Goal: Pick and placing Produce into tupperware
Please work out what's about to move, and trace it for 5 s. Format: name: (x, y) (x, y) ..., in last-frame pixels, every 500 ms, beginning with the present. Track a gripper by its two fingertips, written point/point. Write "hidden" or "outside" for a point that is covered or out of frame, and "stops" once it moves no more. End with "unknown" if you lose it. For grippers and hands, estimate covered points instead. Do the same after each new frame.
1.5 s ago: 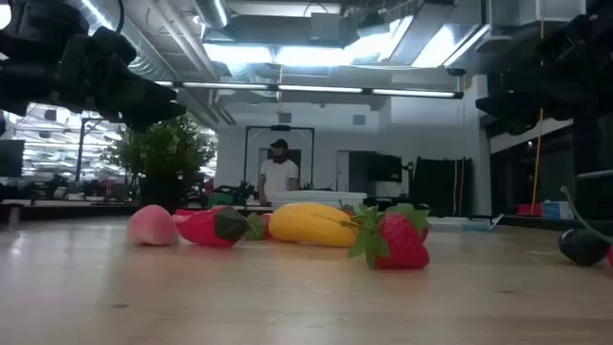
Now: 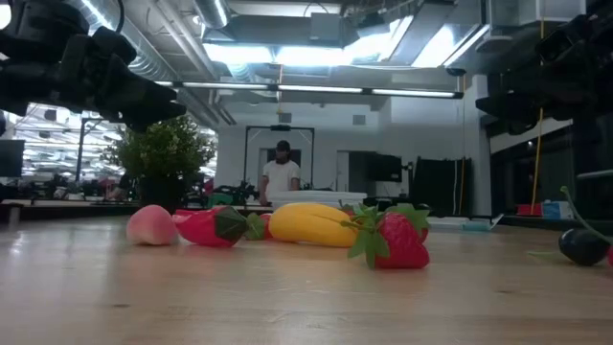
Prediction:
robot's left gripper: (185, 111)/(176, 98) (185, 111)/(176, 98) (185, 111)/(176, 98) (185, 111)/(176, 98) (187, 105)/(177, 96) (186, 107)/(177, 92) (183, 100)/(168, 84) (190, 86)/(175, 71) (217, 71)/(200, 58) (217, 100)/(205, 93) (219, 87)/(204, 78)
robot's right gripper: (502, 85)/(477, 105) (502, 85)/(477, 105) (502, 82)/(477, 103) (502, 80)/(476, 101) (501, 67)/(476, 91) (501, 61)/(476, 84) (501, 54)/(476, 80) (488, 55)/(468, 80) (459, 44)/(441, 67) (466, 49)/(454, 68) (482, 77)/(473, 95)

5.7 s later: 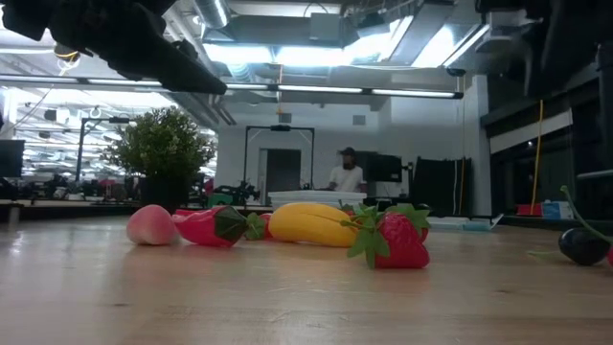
dark cherry: (583, 246) (583, 246) (583, 246) (583, 246) (583, 246) (585, 247) (590, 249) (592, 249) (573, 238) hidden hidden
robot's right gripper: (558, 80)/(540, 106) (597, 130)/(569, 145) outside/(582, 182) (606, 217)/(577, 215) (600, 236)/(572, 229) (606, 267)/(576, 255) (597, 266)/(569, 256) (596, 264)/(577, 256) (567, 257)/(553, 249) (507, 139)/(501, 145) (492, 50)/(486, 62)

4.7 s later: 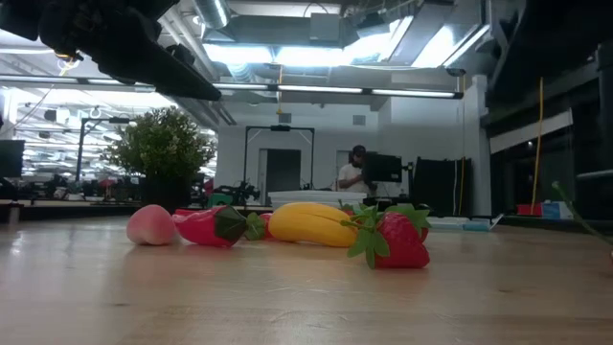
dark cherry: hidden hidden hidden hidden hidden hidden hidden (359, 122) (344, 129) (341, 147) (334, 172)
robot's left gripper: (218, 97)/(201, 88) (219, 96)/(202, 88) (219, 96)/(202, 87) (219, 96)/(202, 87) (219, 96)/(202, 87) (223, 98)/(211, 92) (222, 98)/(211, 93) (218, 117)/(209, 115) (225, 119)/(218, 116) (230, 118)/(223, 114) (230, 119)/(223, 115)
robot's right gripper: (497, 91)/(491, 102) (495, 20)/(487, 35) (480, 47)/(472, 63) (519, 29)/(497, 52) (520, 33)/(499, 54) (465, 76)/(463, 86) (406, 108)/(406, 116) (352, 121)/(353, 128) (330, 132)/(333, 137) (332, 149)/(335, 153) (324, 177)/(327, 180)

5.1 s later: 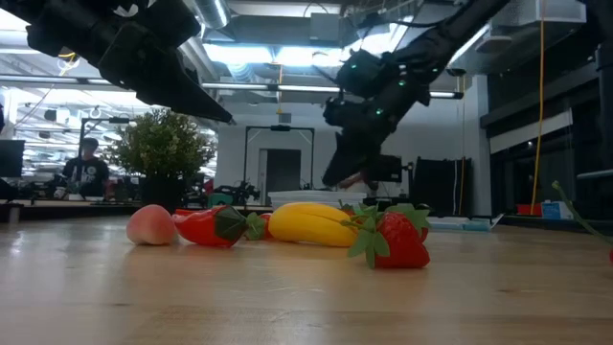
dark cherry: (332, 177) (341, 195) hidden hidden hidden hidden hidden hidden hidden hidden hidden
robot's left gripper: (230, 119)/(223, 115) (229, 120)/(222, 116) (229, 120)/(222, 116) (230, 119)/(222, 116) (230, 104)/(223, 99) (228, 97)/(219, 92) (228, 93)/(219, 85) (231, 83)/(222, 70) (224, 99)/(214, 90) (226, 129)/(208, 128) (223, 153)/(193, 151)
robot's right gripper: (325, 183)/(328, 186) (330, 206)/(332, 208) (329, 205)/(332, 208) (322, 182)/(325, 185) (330, 143)/(332, 149) (327, 60)/(325, 70) (382, 55)/(375, 67) (439, 37)/(424, 51) (444, 38)/(428, 54) (441, 42)/(426, 57) (442, 49)/(427, 63)

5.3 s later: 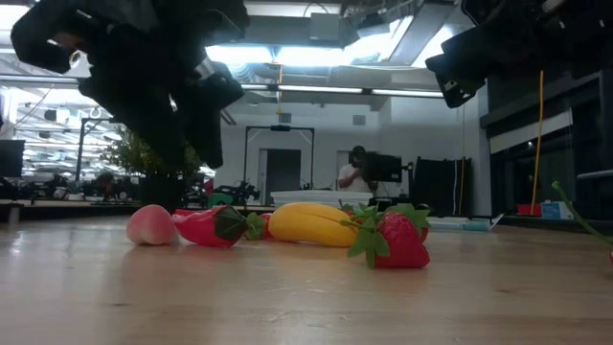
red chili pepper: (210, 226) (210, 226) (210, 226) (210, 226) (212, 226) (219, 161) (212, 119) (205, 77) (202, 47) (215, 63) (225, 73)
pink peach: (151, 225) (148, 225) (145, 224) (138, 223) stops
robot's left gripper: (215, 168)/(180, 165) (215, 203)/(183, 209) (215, 211)/(185, 216) (206, 246)/(177, 255) (195, 251)/(184, 254) (214, 168)/(205, 167) (209, 89)/(202, 85) (213, 82)/(207, 76) (213, 65)/(206, 57) (229, 81)/(226, 76) (231, 86)/(229, 81)
robot's right gripper: (442, 48)/(428, 64) (442, 48)/(428, 64) (442, 48)/(428, 64) (443, 52)/(429, 68) (444, 52)/(429, 68) (445, 59)/(431, 74) (448, 65)/(434, 80) stops

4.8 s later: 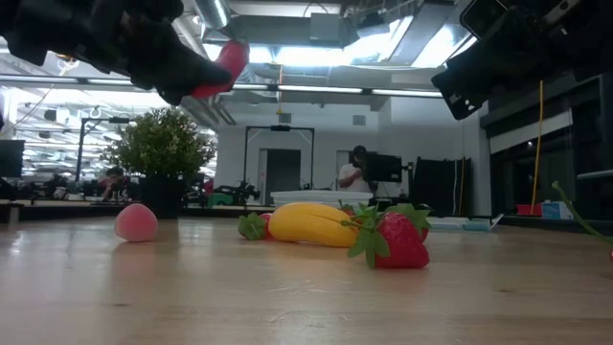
red chili pepper: (223, 72) (227, 75) (254, 95) (289, 128) (309, 157) (313, 168) (310, 172) hidden hidden hidden hidden
robot's left gripper: (231, 86)/(229, 81) (235, 89)/(233, 84) (262, 108)/(261, 104) (294, 146)/(295, 143) (313, 171)/(314, 169) (311, 179)/(313, 178) (309, 181)/(311, 179) (309, 181)/(312, 178) (305, 150)/(306, 146) (307, 128)/(307, 127) (286, 70)/(286, 69)
robot's right gripper: (449, 66)/(434, 81) (448, 66)/(434, 81) (448, 66)/(434, 80) (449, 67)/(434, 80) (449, 67)/(434, 81) (449, 69)/(434, 82) (449, 69)/(434, 82) (449, 69)/(434, 82) (450, 70)/(435, 84) (459, 70)/(443, 85) (469, 54)/(449, 71)

